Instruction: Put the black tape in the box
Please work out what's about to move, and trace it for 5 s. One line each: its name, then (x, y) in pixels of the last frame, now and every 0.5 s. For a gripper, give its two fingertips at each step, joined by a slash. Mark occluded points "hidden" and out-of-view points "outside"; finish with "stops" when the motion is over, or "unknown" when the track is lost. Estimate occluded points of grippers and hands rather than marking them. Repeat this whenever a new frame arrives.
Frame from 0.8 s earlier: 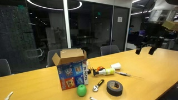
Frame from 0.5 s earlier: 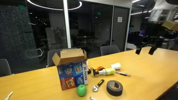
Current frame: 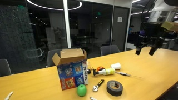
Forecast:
black tape roll: (115, 88) (115, 88) (115, 88) (115, 88) (115, 88) (115, 88) (115, 88) (115, 88) (115, 86) (116, 83) (117, 67)
gripper: (150, 55)/(138, 54) (146, 59)/(133, 58) (137, 68)/(125, 66) (132, 75)/(121, 72) (131, 82)/(119, 79) (131, 89)/(119, 86) (127, 90)/(116, 87) (126, 91)/(116, 88) (123, 91)/(119, 90) (124, 86)/(120, 85) (125, 68)/(121, 67)

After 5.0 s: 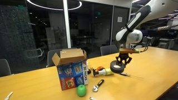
black tape roll: (117, 67) (109, 54) (101, 41) (89, 36) (80, 39) hidden hidden hidden hidden hidden hidden
blue cardboard snack box: (72, 70) (72, 70) (72, 70) (72, 70) (72, 70) (74, 70) (76, 71) stops
gripper: (125, 68)/(121, 67) (118, 51)/(115, 51) (108, 42)/(105, 42) (96, 38)/(93, 37) (86, 43)/(83, 42) (81, 54)/(79, 52) (81, 58)/(76, 55) (83, 56)/(75, 51) (94, 46)/(85, 44) (114, 37)/(104, 37) (132, 41)/(121, 41)

